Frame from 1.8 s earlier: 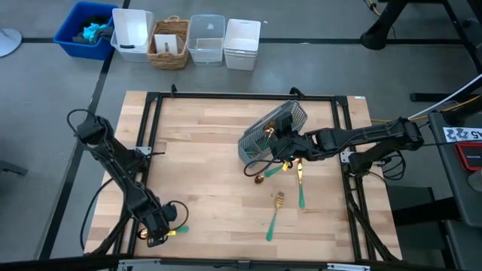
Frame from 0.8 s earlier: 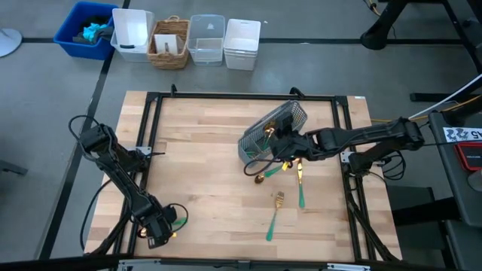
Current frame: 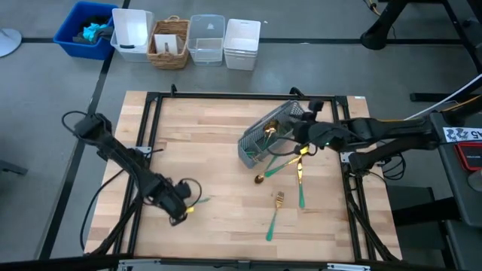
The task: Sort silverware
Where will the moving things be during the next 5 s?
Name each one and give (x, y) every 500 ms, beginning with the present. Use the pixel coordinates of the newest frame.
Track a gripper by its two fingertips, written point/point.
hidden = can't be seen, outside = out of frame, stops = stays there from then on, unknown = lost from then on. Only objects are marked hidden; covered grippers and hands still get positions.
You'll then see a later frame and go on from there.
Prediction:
large gold spoon with green handle: (185, 202) hidden hidden (250, 120) (254, 129) (255, 133) (257, 129) (259, 126) (259, 123) stops
robot's left gripper: (180, 206)/(180, 206) (208, 156)/(208, 156) (230, 103)/(230, 103) (250, 112)/(250, 112) (256, 122)/(255, 122) (257, 124)/(257, 124) (258, 121)/(258, 121) (258, 116)/(258, 116) (260, 113)/(260, 113) stops
robot's right gripper: (288, 121)/(290, 115) (302, 126)/(304, 121) (303, 139)/(305, 134) (303, 139)/(305, 134) (303, 139)/(305, 134) (303, 139)/(305, 134) (303, 139)/(305, 134) (303, 139)/(305, 134) (303, 139)/(305, 134) (303, 139)/(305, 134) (287, 133)/(289, 128)

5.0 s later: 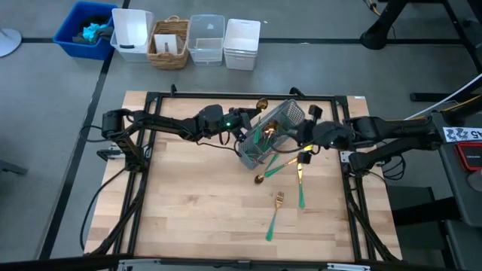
large gold spoon with green handle: (259, 120) (261, 120) (261, 121) (261, 121) (265, 126) (268, 132) (271, 135) (273, 137) stops
robot's left gripper: (261, 110)/(261, 110) (262, 111)/(262, 111) (262, 112)/(262, 112) (262, 112)/(262, 112) (259, 111)/(259, 111) (253, 110)/(253, 110) (251, 117)/(251, 117) (250, 141)/(250, 141) (254, 172)/(254, 172) (254, 178)/(254, 178) (254, 162)/(255, 162)
robot's right gripper: (287, 133)/(289, 128) (277, 108)/(278, 103) (261, 108)/(262, 103) (259, 107)/(259, 106) (263, 113)/(263, 112) (266, 122)/(266, 119) (266, 123)/(266, 119) (271, 123)/(271, 120) (278, 124)/(278, 120) (292, 165)/(291, 161) (291, 195)/(289, 191)

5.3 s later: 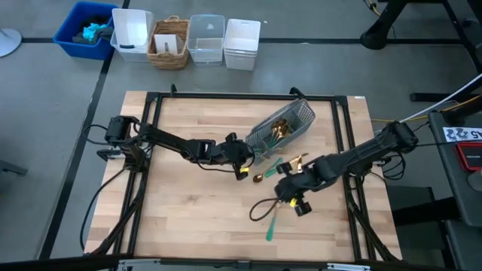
gold fork with green handle: (275, 216) (275, 216) (275, 216) (274, 215) (273, 209) (277, 202) (283, 182) (288, 158) (291, 134) (289, 131) (287, 129)
robot's left gripper: (253, 154)/(253, 154) (247, 153)/(247, 153) (245, 154)/(245, 154) (244, 154)/(244, 154) (243, 154)/(243, 155) (241, 153)/(241, 154) (235, 148)/(236, 148) (234, 148)/(234, 148) (235, 148)/(235, 148) (254, 132)/(254, 132) (258, 130)/(259, 131)
robot's right gripper: (282, 197)/(281, 193) (279, 207)/(276, 200) (280, 211)/(274, 203) (284, 207)/(280, 201) (284, 206)/(280, 201) (288, 199)/(284, 193) (293, 171)/(290, 166) (294, 153)/(291, 147) (307, 129)/(306, 123) (309, 124)/(309, 117) (301, 125)/(301, 119)

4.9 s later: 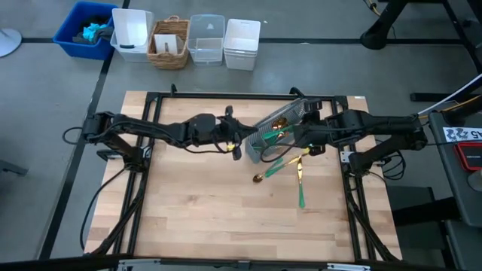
gold fork with green handle: (287, 129) (285, 130) (281, 131) (278, 130) (278, 129) (278, 127) (279, 121) (281, 112) (283, 115) (286, 127) (289, 137)
robot's left gripper: (257, 130)/(257, 130) (259, 129)/(259, 132) (258, 131)/(260, 137) (258, 133)/(259, 138) (258, 135)/(258, 136) (258, 135)/(258, 135) (257, 128)/(257, 128) (256, 121)/(256, 121) (259, 127)/(259, 127) (262, 135)/(262, 135) (262, 144)/(262, 144)
robot's right gripper: (303, 126)/(302, 119) (301, 126)/(300, 119) (295, 126)/(294, 119) (292, 125)/(291, 119) (292, 125)/(291, 118) (288, 126)/(287, 120) (296, 120)/(297, 113) (320, 113)/(325, 107) (303, 123)/(305, 119) (303, 130)/(304, 124) (309, 137)/(308, 130)

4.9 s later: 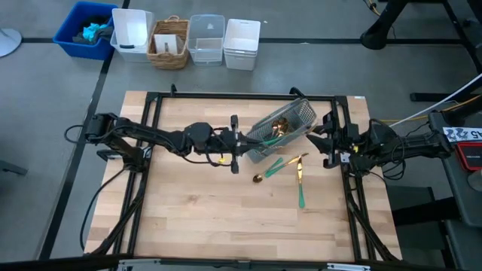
gold fork with green handle: (288, 136) (290, 139) (290, 139) (290, 135) (289, 132) (288, 129) (285, 132) (281, 134) (279, 136) (277, 137) (275, 139)
robot's left gripper: (262, 143)/(262, 143) (262, 144)/(262, 144) (262, 143)/(262, 144) (262, 136)/(262, 143) (261, 127)/(262, 134) (259, 129)/(260, 136) (258, 130)/(259, 137) (258, 131)/(259, 137) (258, 131)/(259, 138) (258, 131)/(259, 138) (250, 150)/(250, 156)
robot's right gripper: (307, 135)/(307, 128) (311, 137)/(310, 133) (310, 136)/(310, 135) (311, 132)/(311, 131) (311, 121)/(311, 120) (307, 118)/(307, 118) (304, 120)/(304, 120) (298, 124)/(298, 124) (296, 124)/(297, 123) (295, 124)/(299, 120) (292, 155)/(293, 151)

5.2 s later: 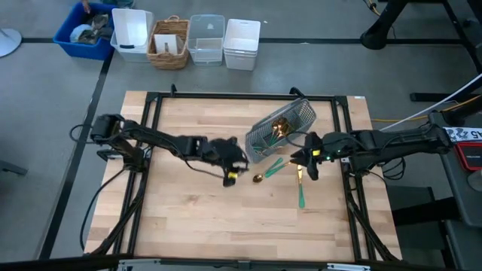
gold knife with green handle: (300, 182) (300, 182) (300, 182) (300, 182) (300, 182) (300, 182) (300, 182) (299, 182) (299, 185) (298, 189) (297, 193)
robot's left gripper: (249, 163)/(249, 169) (257, 178)/(255, 184) (257, 175)/(255, 181) (256, 175)/(255, 181) (256, 175)/(255, 181) (256, 175)/(255, 181) (256, 175)/(254, 181) (256, 175)/(254, 181) (254, 171)/(253, 177) (252, 169)/(250, 175) (249, 166)/(248, 173)
robot's right gripper: (290, 161)/(291, 157) (294, 170)/(296, 166) (300, 175)/(303, 173) (299, 181)/(303, 179) (298, 185)/(302, 183) (298, 183)/(302, 181) (299, 185)/(303, 183) (300, 184)/(301, 184) (300, 185)/(301, 184) (297, 187)/(298, 186) (298, 193)/(299, 192)

